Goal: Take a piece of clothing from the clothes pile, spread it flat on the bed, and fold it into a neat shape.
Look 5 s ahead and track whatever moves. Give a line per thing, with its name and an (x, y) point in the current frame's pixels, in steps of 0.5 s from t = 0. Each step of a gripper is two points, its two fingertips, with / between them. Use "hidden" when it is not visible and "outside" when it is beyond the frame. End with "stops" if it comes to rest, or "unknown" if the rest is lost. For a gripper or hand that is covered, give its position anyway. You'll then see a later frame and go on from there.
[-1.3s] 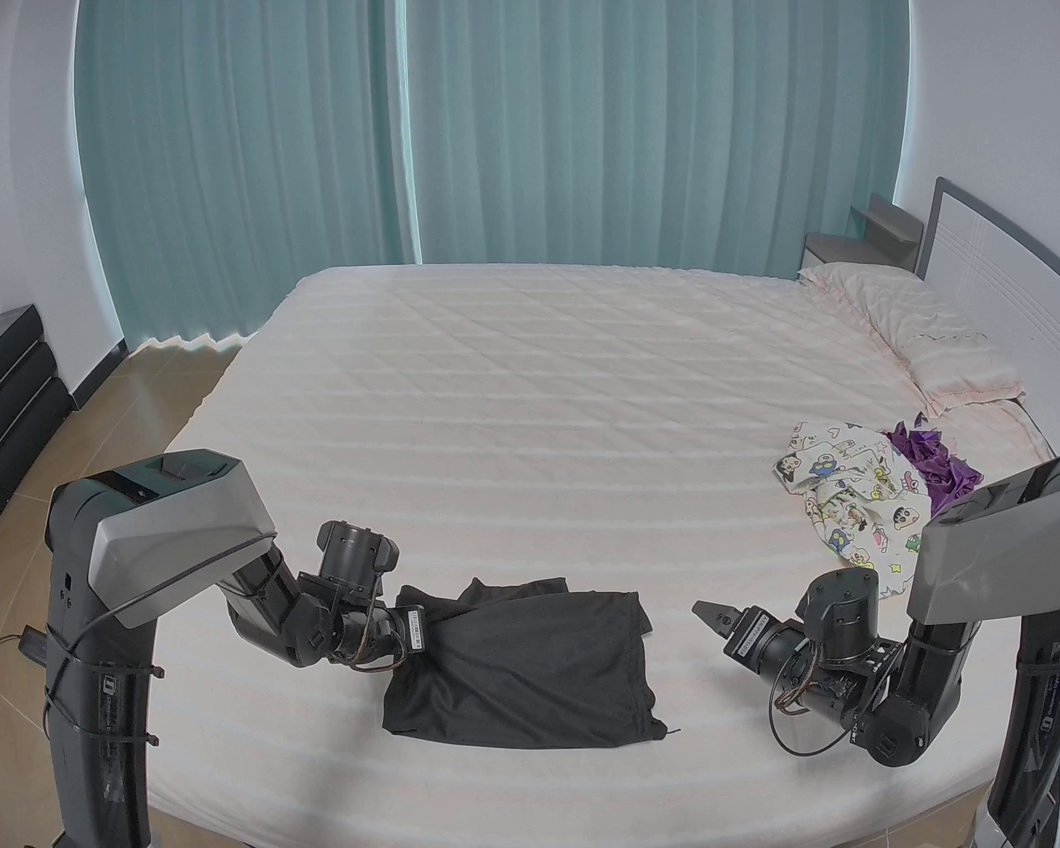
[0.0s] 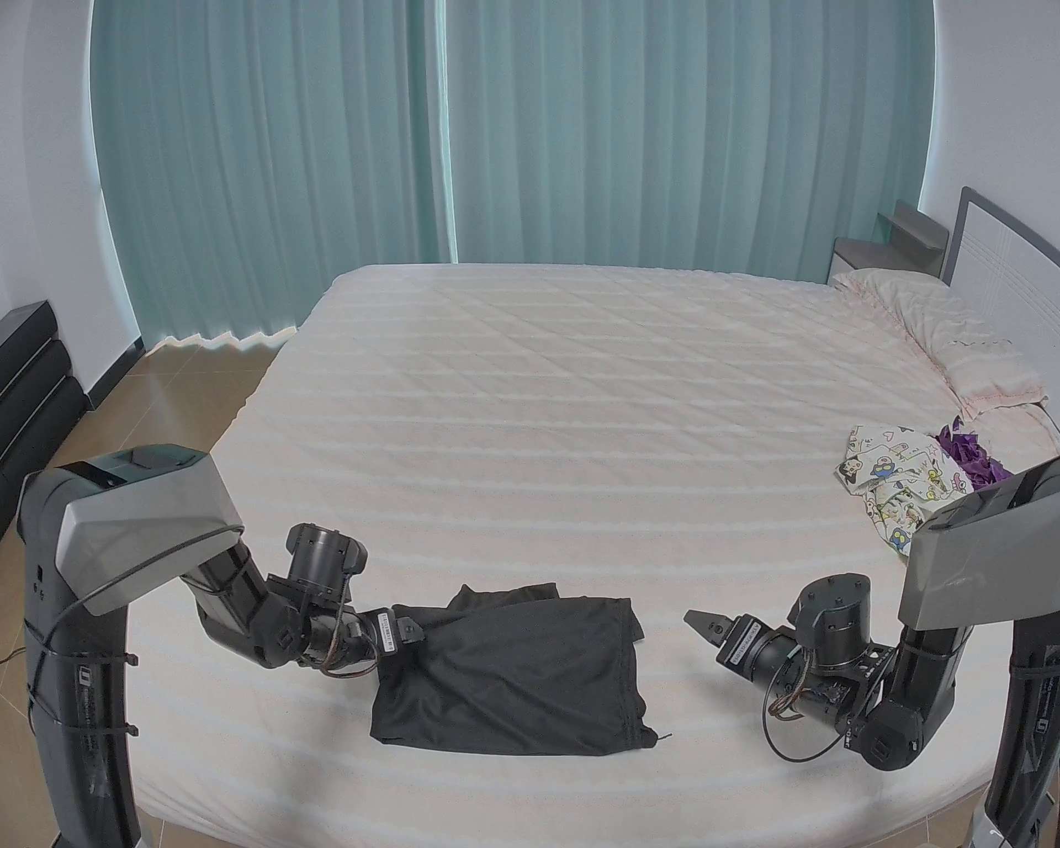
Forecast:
dark gray shirt: (512, 674) (511, 659) (509, 645) (509, 636) (511, 635) (512, 635) stops
robot's left gripper: (351, 649)/(419, 635) (326, 690)/(389, 661) (323, 718)/(382, 685) (322, 724)/(381, 692) stops
robot's right gripper: (691, 613)/(744, 648) (656, 655)/(715, 679) (602, 684)/(671, 689) (570, 680)/(641, 684) (617, 689)/(620, 689) (641, 687)/(645, 687) (602, 632)/(673, 639) (589, 558)/(653, 578) (595, 563)/(628, 574) (624, 556)/(628, 558) (623, 554)/(634, 558)

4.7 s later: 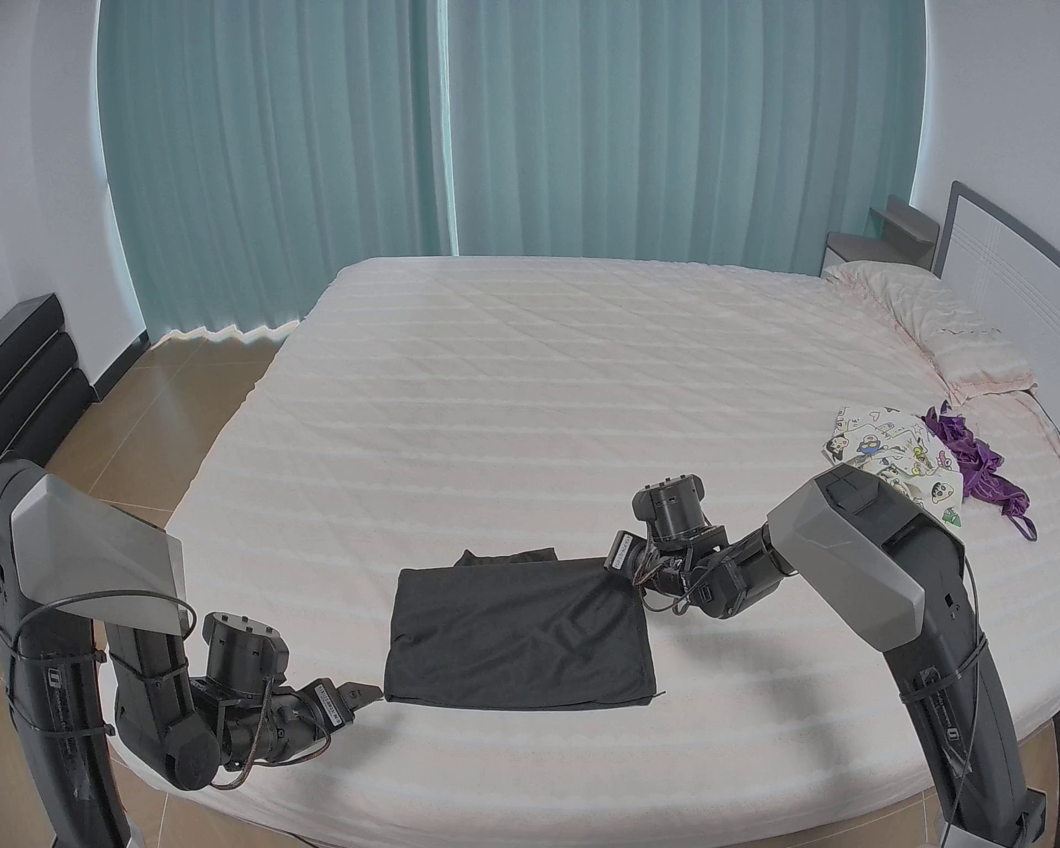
robot's left gripper: (320, 726)/(378, 693) (321, 726)/(378, 693) (309, 694)/(364, 657) (229, 596)/(281, 553) (106, 558)/(157, 516) (42, 640)/(94, 633) (32, 689)/(94, 708) (66, 707)/(136, 748) (47, 705)/(118, 739) stops
robot's right gripper: (626, 556)/(630, 558) (603, 544)/(654, 565) (675, 495)/(733, 530) (804, 436)/(865, 477) (965, 525)/(1013, 540) (1007, 669)/(1059, 651) (1008, 700)/outside (1014, 696)/outside (998, 712)/(1054, 676) stops

